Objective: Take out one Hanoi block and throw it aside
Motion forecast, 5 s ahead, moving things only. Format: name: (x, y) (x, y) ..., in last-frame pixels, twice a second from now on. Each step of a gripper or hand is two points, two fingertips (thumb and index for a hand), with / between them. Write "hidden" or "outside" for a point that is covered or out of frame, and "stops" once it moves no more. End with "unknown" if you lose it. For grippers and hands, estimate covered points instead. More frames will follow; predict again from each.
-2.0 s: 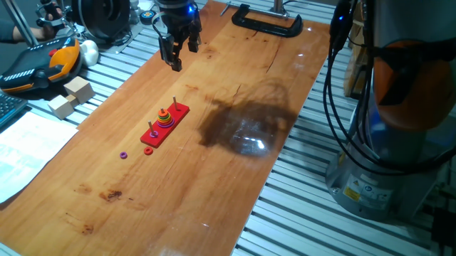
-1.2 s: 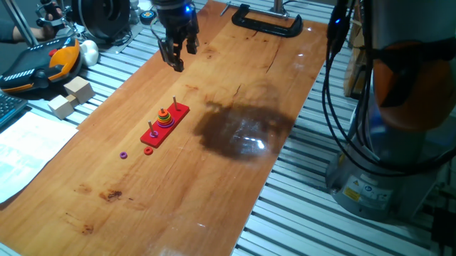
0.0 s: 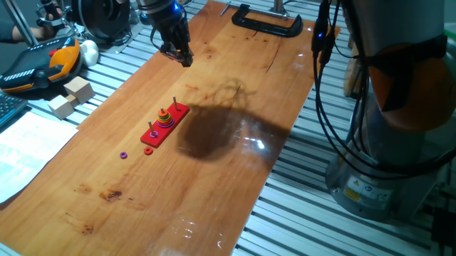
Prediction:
human hand: (57, 19)/(58, 11) (56, 18)/(59, 10) outside outside outside outside (39, 5)/(43, 1) (41, 9)/(45, 3) (42, 10)/(46, 3) (43, 12)/(47, 5) (45, 13)/(48, 6)
gripper: (188, 63)/(188, 63) (188, 63)/(188, 63) (188, 63)/(188, 63) (188, 63)/(188, 63) (185, 64)/(185, 64) (166, 72)/(167, 70) (156, 88)/(160, 79) (154, 102)/(159, 91) (154, 109)/(160, 97) (156, 113)/(162, 101) (158, 115)/(163, 104)

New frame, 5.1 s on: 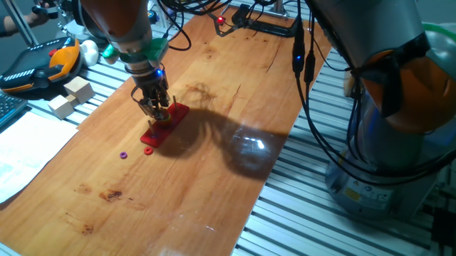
orange ring: (163, 113) (163, 113) (163, 113) (163, 113) (163, 113) (161, 109) (167, 93) (169, 88) stops
human hand: (45, 14)/(48, 6) (45, 14)/(48, 6) (45, 14)/(48, 6) (45, 14)/(48, 6) (45, 14)/(48, 6) (43, 11)/(47, 4) (39, 9)/(42, 2) (38, 8)/(42, 2) (38, 8)/(42, 2) stops
gripper: (158, 116)/(164, 105) (159, 117)/(164, 106) (160, 118)/(165, 108) (160, 118)/(165, 108) (161, 116)/(164, 109) (159, 112)/(162, 105) (153, 102)/(155, 97) (150, 100)/(154, 95) (151, 96)/(155, 90) stops

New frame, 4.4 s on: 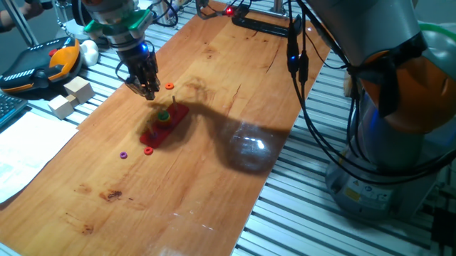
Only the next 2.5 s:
gripper: (151, 96)/(155, 90) (151, 96)/(153, 92) (153, 93)/(153, 93) (142, 89)/(142, 89) (144, 81)/(144, 81) (144, 82)/(144, 82)

